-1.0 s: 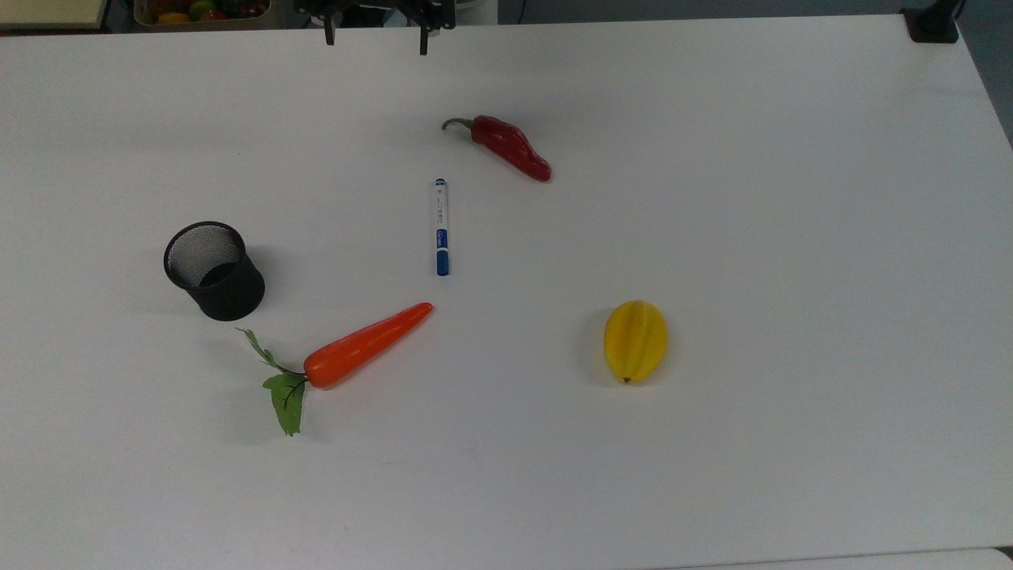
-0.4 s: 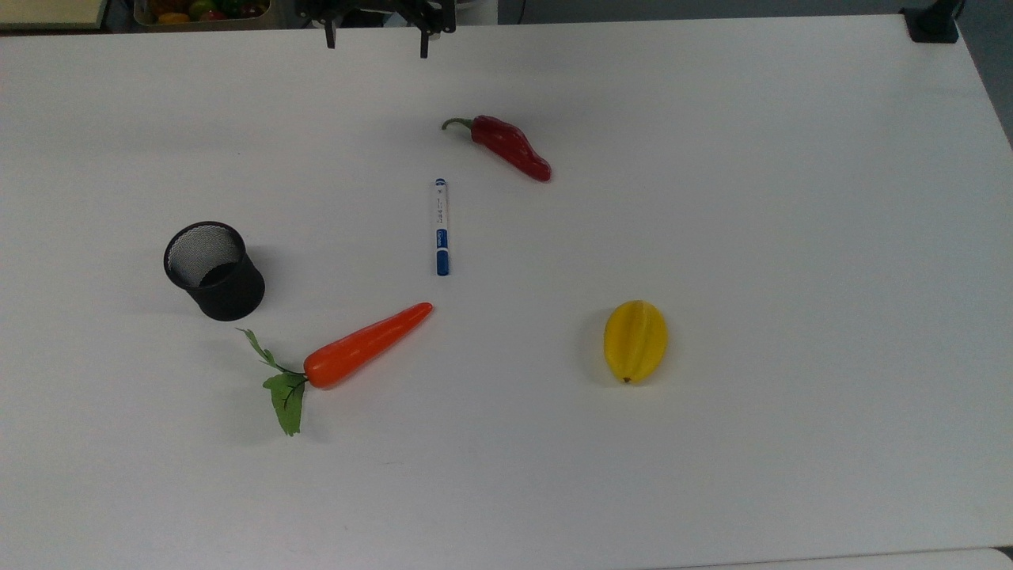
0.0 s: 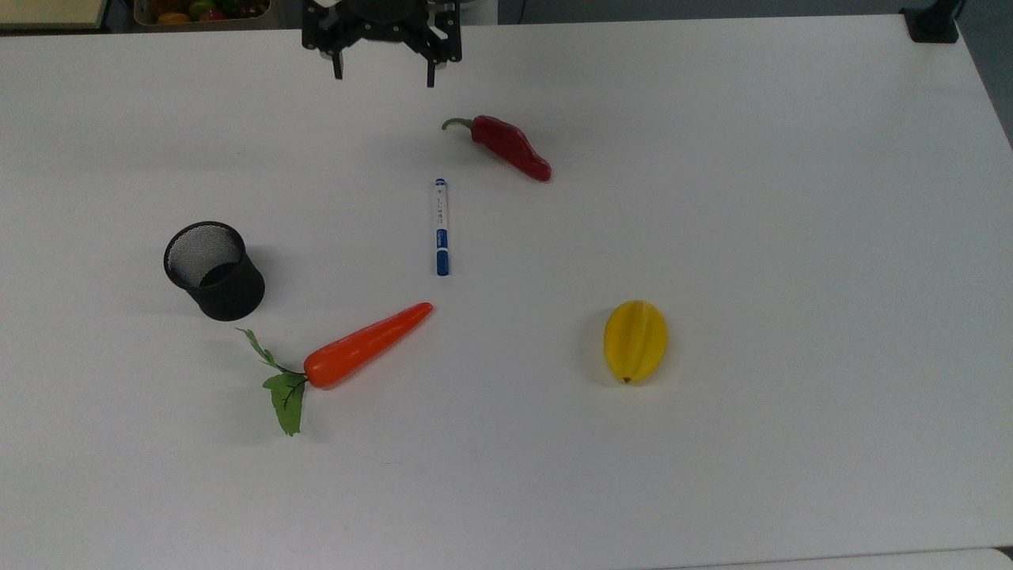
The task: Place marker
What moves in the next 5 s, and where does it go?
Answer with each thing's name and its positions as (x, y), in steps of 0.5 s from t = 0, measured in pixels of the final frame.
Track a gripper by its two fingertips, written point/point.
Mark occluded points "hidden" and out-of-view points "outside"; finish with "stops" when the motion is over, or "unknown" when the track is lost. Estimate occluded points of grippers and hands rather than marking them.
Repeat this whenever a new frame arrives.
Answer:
blue and white marker: (442, 226) (442, 226) (442, 226) (442, 226) (442, 226) (442, 220) (436, 181) (380, 152) (269, 162) (171, 206) (151, 263)
gripper: (343, 75)/(426, 82) (373, 149)/(450, 151) (390, 215)/(461, 219) (403, 245)/(461, 248) (428, 252)/(453, 253) (438, 252)/(450, 253) (429, 207)/(443, 208) (382, 174)/(396, 177) (259, 174)/(273, 179) (146, 221)/(160, 227) (126, 275)/(140, 281)

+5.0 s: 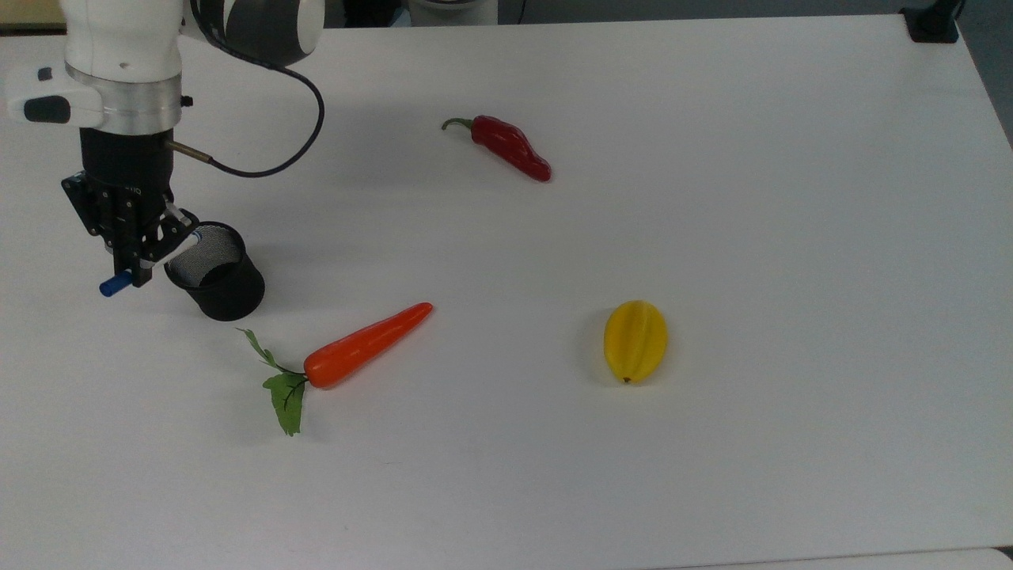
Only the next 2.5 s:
blue and white marker: (150, 263) (171, 278) (198, 274) stops
gripper: (126, 275)/(140, 281) (149, 292)/(163, 298) (149, 289)/(179, 302) (154, 275)/(229, 301) (230, 233)/(311, 253) (309, 133)/(393, 147)

